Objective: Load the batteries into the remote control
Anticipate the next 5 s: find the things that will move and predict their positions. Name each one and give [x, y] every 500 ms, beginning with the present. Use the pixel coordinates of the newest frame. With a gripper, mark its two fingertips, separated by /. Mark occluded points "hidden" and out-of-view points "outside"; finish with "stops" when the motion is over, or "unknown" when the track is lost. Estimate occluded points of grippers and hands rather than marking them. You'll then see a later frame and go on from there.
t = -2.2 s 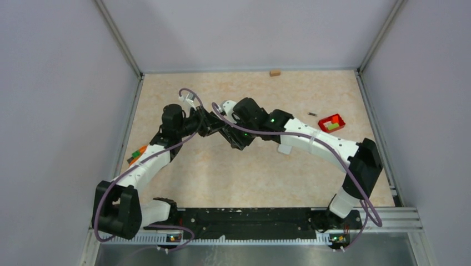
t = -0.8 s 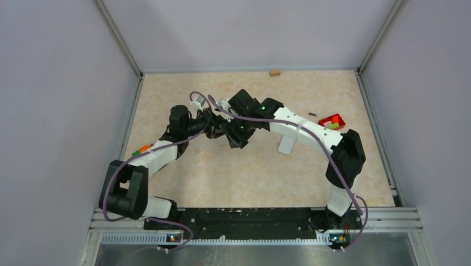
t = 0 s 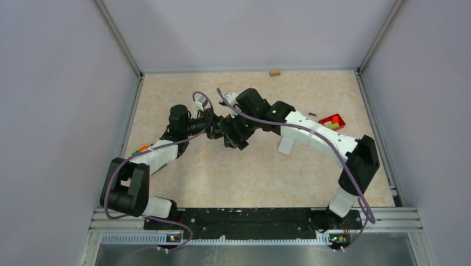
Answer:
black remote control: [229, 134] [231, 130] [228, 124] [225, 119] [223, 123] [220, 126] [223, 120] [250, 118] [266, 118] stops
robot's left gripper: [235, 129]/[236, 127] [234, 126]/[234, 123] [232, 115]/[232, 113] [228, 111]/[227, 109] [227, 116]/[227, 114] [227, 122]/[227, 121] [224, 120]/[227, 119] [192, 124]/[207, 115] [194, 129]/[209, 119] stops
robot's right gripper: [226, 145]/[239, 132] [239, 132]/[255, 130] [240, 123]/[246, 126] [233, 119]/[235, 121] [228, 127]/[237, 125] [223, 140]/[227, 136] [222, 133]/[223, 132] [250, 120]/[252, 119] [272, 120]/[275, 119] [265, 127]/[272, 123] [265, 129]/[281, 126]

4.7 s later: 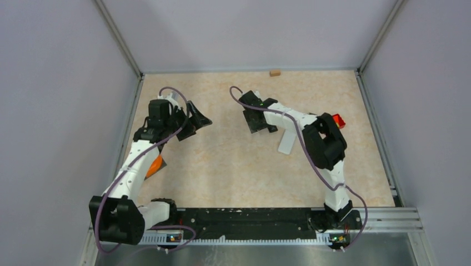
white remote control: [288, 140] [288, 140] [286, 139] [273, 136] [247, 133] [243, 132] [246, 135] [253, 139] [254, 145] [255, 136] [251, 111]
white battery cover: [285, 148] [285, 148] [283, 148] [270, 145] [245, 142] [239, 141] [240, 142] [244, 144] [245, 149] [247, 138] [262, 115]
robot's left gripper: [196, 131]/[210, 122] [193, 130]/[208, 121] [193, 132]/[208, 122] [208, 134]/[220, 126] [227, 137]/[241, 135] [233, 135]/[241, 135] [238, 138]/[240, 138] [245, 142]/[246, 142] [248, 145]/[248, 146] [247, 136]/[249, 145] [246, 110]/[250, 112]
robot's right gripper: [257, 130]/[269, 125] [276, 137]/[293, 139] [280, 141]/[290, 144] [267, 137]/[276, 142] [239, 131]/[245, 139] [237, 129]/[241, 138] [235, 129]/[245, 140] [256, 124]/[267, 123] [256, 145]/[259, 140] [258, 142]/[258, 140] [250, 119]/[250, 119]

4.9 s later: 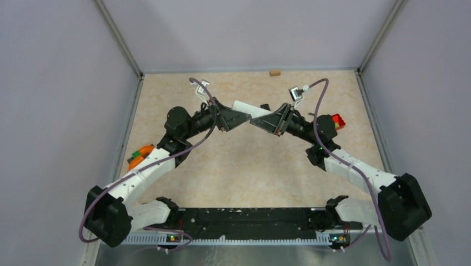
white remote control: [251, 112] [250, 107] [245, 109] [241, 111] [244, 116] [240, 113] [239, 113] [238, 115] [237, 116] stops
white battery cover: [262, 115] [261, 112] [256, 116] [252, 120] [255, 125] [252, 120] [251, 120] [249, 121] [248, 123] stops
robot's left gripper: [247, 113]/[251, 115] [247, 104]/[247, 104] [238, 101]/[238, 101] [236, 105]/[237, 104] [238, 109]/[238, 108] [234, 108]/[234, 106] [234, 108]/[234, 107] [232, 110]/[232, 109] [232, 112]/[232, 110] [229, 114]/[231, 113] [229, 114]/[231, 113]

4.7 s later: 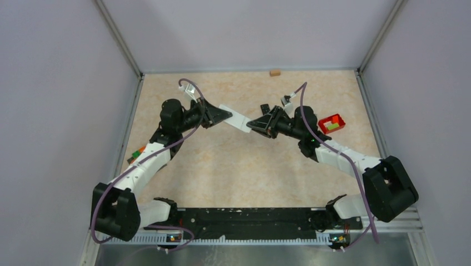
white remote control: [235, 118] [234, 119] [233, 119] [233, 120] [225, 116] [225, 116] [229, 117] [233, 119] stops
white battery cover: [246, 125] [245, 125] [244, 126] [244, 126] [250, 131] [269, 155] [274, 163] stops
robot's left gripper: [229, 114]/[231, 113] [229, 114]/[230, 114] [227, 115]/[228, 114] [227, 116]/[229, 115] [220, 114]/[222, 113] [219, 113]/[221, 112] [228, 114]/[230, 114] stops
robot's right gripper: [248, 124]/[249, 126] [246, 123]/[248, 127] [245, 126]/[246, 128] [242, 127]/[243, 128] [246, 128]/[247, 129] [268, 157]/[269, 158] [274, 160]/[282, 163] [302, 141]/[311, 145] [312, 145]/[318, 148] [309, 137]/[317, 140] [313, 135]/[314, 135]

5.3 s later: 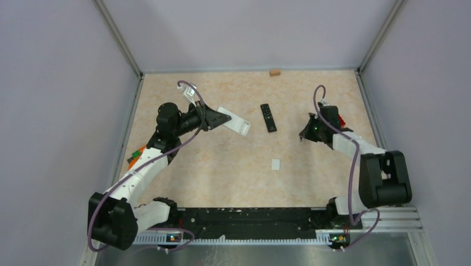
small dark battery: [301, 137] [283, 124] [267, 124] [255, 129] [251, 130] [249, 130] [248, 130] [247, 131] stops
robot's right gripper: [301, 134]/[301, 135] [281, 111]/[282, 111] [266, 122]/[266, 122] [252, 118]/[253, 119] [252, 125]/[252, 125] [250, 126]/[250, 127] [248, 127]/[249, 128] [246, 128]/[247, 129] [245, 129]/[247, 131] stops

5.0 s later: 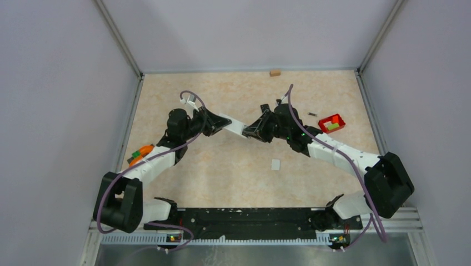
robot's right gripper: [244, 131]/[246, 133] [244, 133]/[246, 135] [245, 135]/[246, 135] [254, 128]/[254, 128] [245, 122]/[246, 123] [246, 126]/[247, 126] [244, 125]/[245, 125] stops

